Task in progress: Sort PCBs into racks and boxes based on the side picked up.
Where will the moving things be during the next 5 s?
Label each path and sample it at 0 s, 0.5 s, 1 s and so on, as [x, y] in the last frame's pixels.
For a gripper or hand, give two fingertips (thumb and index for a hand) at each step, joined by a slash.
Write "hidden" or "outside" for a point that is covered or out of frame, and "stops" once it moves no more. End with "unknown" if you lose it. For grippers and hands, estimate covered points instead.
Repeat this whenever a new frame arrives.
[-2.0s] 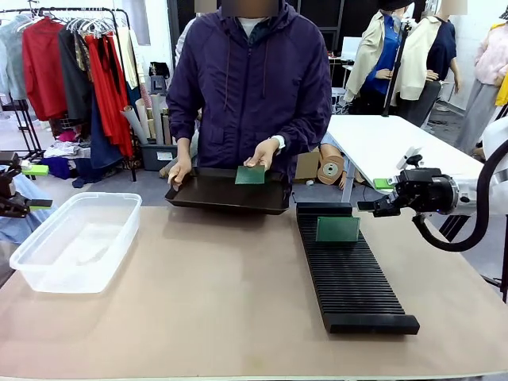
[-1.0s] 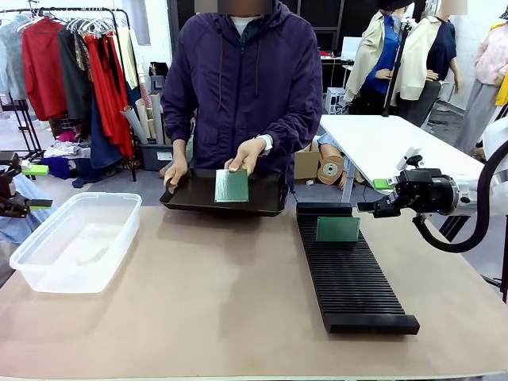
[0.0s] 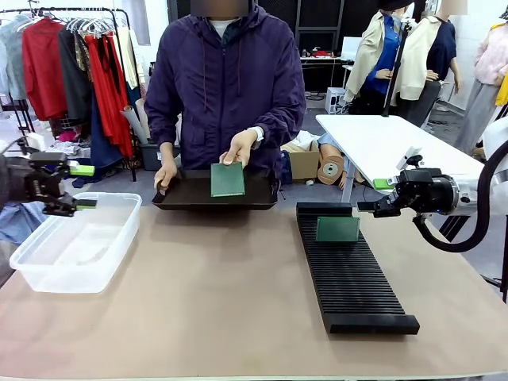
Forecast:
green circuit board: [227, 179] [226, 182] [228, 187] [225, 189] stops
black tray: [216, 190] [212, 192] [216, 196] [218, 198] [218, 198] [218, 198] [218, 199] stops
hand on the right: [226, 163]/[231, 168] [225, 165]/[230, 170] [227, 169]/[232, 174] [225, 170]/[231, 175] [224, 170]/[230, 175] [225, 172]/[230, 177] [225, 174]/[230, 178] [224, 175]/[229, 179] [224, 175]/[229, 179] [224, 175]/[229, 179] [234, 176]/[238, 181]
robot's left gripper: [94, 172]/[97, 202] [134, 172]/[136, 202] [165, 167]/[168, 195] [187, 166]/[190, 192] [205, 172]/[209, 199] [221, 174]/[223, 199] [227, 179]/[228, 195] [229, 185]/[229, 188] stops

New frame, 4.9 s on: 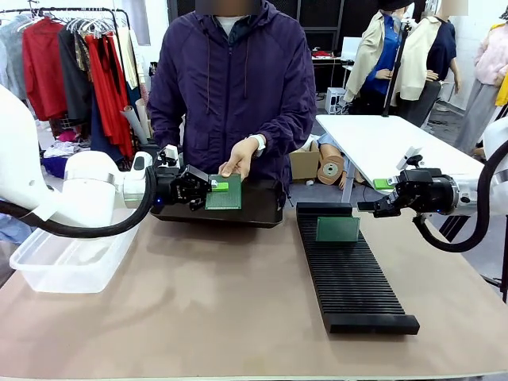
green circuit board: [224, 191] [224, 191] [224, 191] [224, 191] [221, 190] [203, 180] [164, 189] [128, 188] [98, 192] [92, 205] [93, 220]
black tray: [218, 203] [216, 202] [216, 198] [218, 195] [221, 198] [225, 192] [221, 197] [228, 197] stops
hand on the left: [167, 192]/[158, 195] [164, 191]/[156, 194] [162, 190]/[153, 192] [163, 188]/[154, 190] [166, 190]/[157, 192] [171, 183]/[163, 186] [171, 184]/[163, 187] [173, 187]/[163, 187] [176, 186]/[167, 189] stops
hand on the right: [224, 175]/[229, 179] [275, 183]/[275, 190] [279, 189]/[283, 193] [281, 187]/[285, 189] [283, 190]/[287, 192] [287, 183]/[291, 186] [285, 190]/[289, 193] [292, 191]/[296, 192] stops
robot's left gripper: [229, 187]/[229, 187] [229, 187]/[229, 188] [229, 187]/[229, 188] [229, 187]/[229, 188] [227, 186]/[227, 187] [210, 176]/[210, 176] [175, 185]/[175, 185] [139, 185]/[139, 185] [102, 189]/[101, 189] [90, 200]/[89, 201] [98, 219]/[97, 219]

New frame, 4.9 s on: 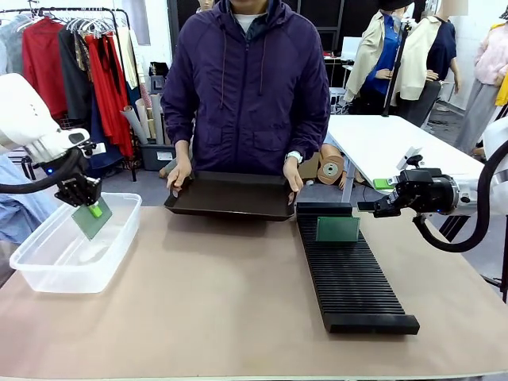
green circuit board: [92, 217] [95, 233] [98, 240] [98, 240] [95, 247] stops
robot's left gripper: [98, 215]/[97, 215] [101, 233]/[100, 233] [103, 240]/[102, 240] [108, 236]/[102, 237] [107, 224]/[87, 228] [103, 215]/[73, 219] [100, 216]/[70, 220] [105, 209]/[76, 220] [104, 182]/[88, 208] [101, 164]/[98, 196] [99, 164]/[100, 198]

